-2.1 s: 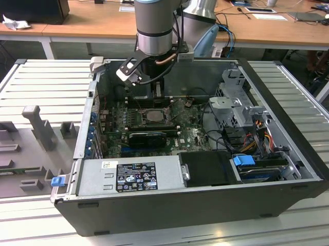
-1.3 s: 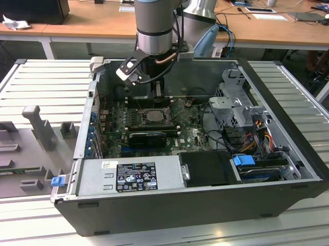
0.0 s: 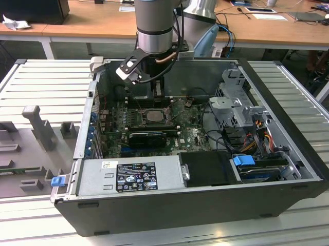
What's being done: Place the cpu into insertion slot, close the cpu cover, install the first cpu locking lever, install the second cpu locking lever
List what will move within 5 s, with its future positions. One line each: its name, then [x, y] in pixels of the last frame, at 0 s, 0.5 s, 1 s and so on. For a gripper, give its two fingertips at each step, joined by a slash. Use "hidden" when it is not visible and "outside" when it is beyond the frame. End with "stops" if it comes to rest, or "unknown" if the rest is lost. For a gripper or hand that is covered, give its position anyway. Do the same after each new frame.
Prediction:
gripper: [158, 107]/[158, 106] [158, 106]/[158, 106] [158, 106]/[158, 106] [159, 104]/[159, 104] [160, 102]/[160, 102] [163, 101]/[163, 101] [168, 100]/[168, 100] [174, 100]/[174, 100] [180, 100]/[180, 100] [185, 100]/[185, 100] [188, 101]/[188, 101]

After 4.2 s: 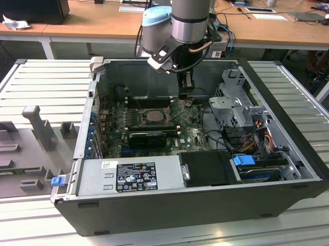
metal cpu locking lever: [176, 116] [176, 116] [176, 116] [176, 115] [176, 115] [176, 115] [174, 113] [173, 112] [171, 112] [169, 111] [164, 112]
gripper: [182, 100]/[182, 100] [187, 100]/[187, 100] [189, 102]/[189, 102] [190, 106]/[190, 105] [188, 106]/[188, 106] [186, 106]/[186, 106] [184, 106]/[184, 106] [182, 105]/[181, 105] [179, 105]/[179, 105] [175, 105]/[175, 105] [171, 105]/[171, 105]

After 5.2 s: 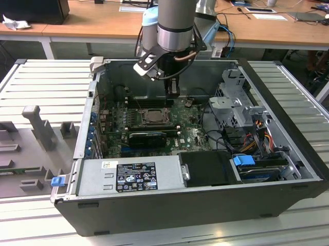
metal cpu locking lever: [162, 112] [161, 114] [159, 116] [157, 118] [156, 121] stops
gripper: [169, 105]/[169, 105] [165, 107]/[165, 107] [162, 110]/[162, 110] [158, 111]/[158, 110] [156, 111]/[156, 110] [155, 110]/[155, 110] [156, 107]/[156, 107] [156, 103]/[156, 103] stops

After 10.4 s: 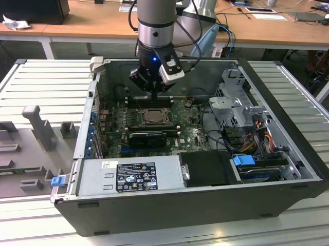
gripper: [154, 102]/[154, 102] [154, 102]/[153, 102] [153, 102]/[153, 102] [153, 102]/[153, 102] [152, 102]/[151, 102] [151, 102]/[151, 102] [151, 102]/[151, 102] [150, 102]/[150, 102] [146, 102]/[146, 102] stops

